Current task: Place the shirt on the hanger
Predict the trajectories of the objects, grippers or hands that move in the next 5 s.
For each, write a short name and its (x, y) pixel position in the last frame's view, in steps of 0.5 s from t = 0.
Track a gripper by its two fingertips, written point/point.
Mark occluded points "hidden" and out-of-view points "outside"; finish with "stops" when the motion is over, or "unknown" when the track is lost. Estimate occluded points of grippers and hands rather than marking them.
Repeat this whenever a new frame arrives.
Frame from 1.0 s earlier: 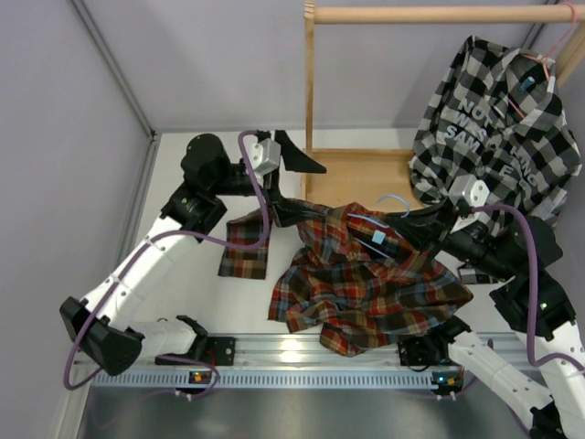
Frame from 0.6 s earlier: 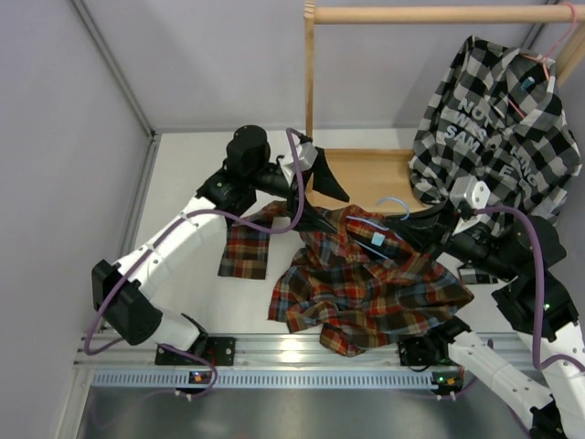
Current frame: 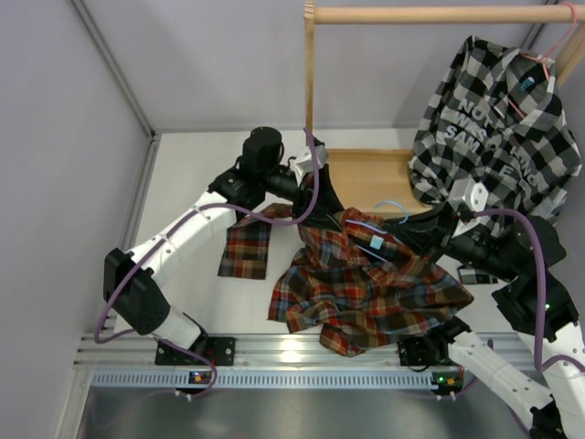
red plaid shirt: (353, 280) (353, 281) (351, 280) (351, 280) (351, 280) (353, 282) (353, 282) (369, 273) (402, 232) (426, 195) (439, 177)
light blue hanger: (383, 237) (381, 237) (380, 235) (380, 235) (381, 237) (382, 241) (382, 242) (409, 222) (456, 137) (473, 89) (486, 66)
robot's left gripper: (348, 218)/(343, 229) (342, 226)/(341, 228) (338, 220)/(337, 221) (341, 225)/(340, 226) (341, 225)/(340, 226) (343, 230)/(342, 231) (343, 231)/(342, 232) (347, 186)/(343, 220) (243, 131)/(280, 144) (232, 206)/(265, 218) (230, 229)/(261, 243)
robot's right gripper: (382, 221)/(383, 220) (383, 230)/(395, 209) (410, 255)/(424, 234) (397, 258)/(408, 238) (405, 260)/(419, 237) (410, 253)/(415, 246) (406, 255)/(406, 253) (433, 237)/(434, 236) (473, 166)/(475, 165) (485, 98)/(487, 98) (496, 83)/(498, 82)

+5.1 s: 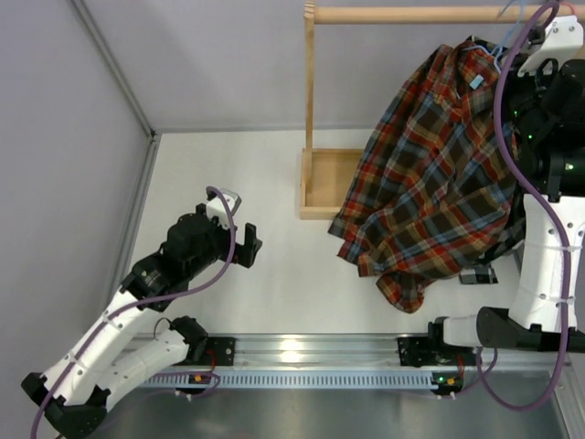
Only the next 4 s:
robot's left gripper: (229, 229)/(260, 242) (228, 228)/(260, 241) (228, 228)/(259, 241) (218, 225)/(251, 234) (188, 222)/(224, 219) (168, 227)/(205, 219) (173, 230)/(208, 224) (178, 230)/(214, 226) (178, 230)/(214, 226)
robot's right gripper: (496, 82)/(498, 82) (497, 66)/(499, 66) (484, 83)/(486, 82) (466, 86)/(503, 83) (470, 130)/(517, 135) (432, 218)/(473, 215) (431, 230)/(472, 226) (429, 233)/(469, 231) (429, 231)/(469, 230)

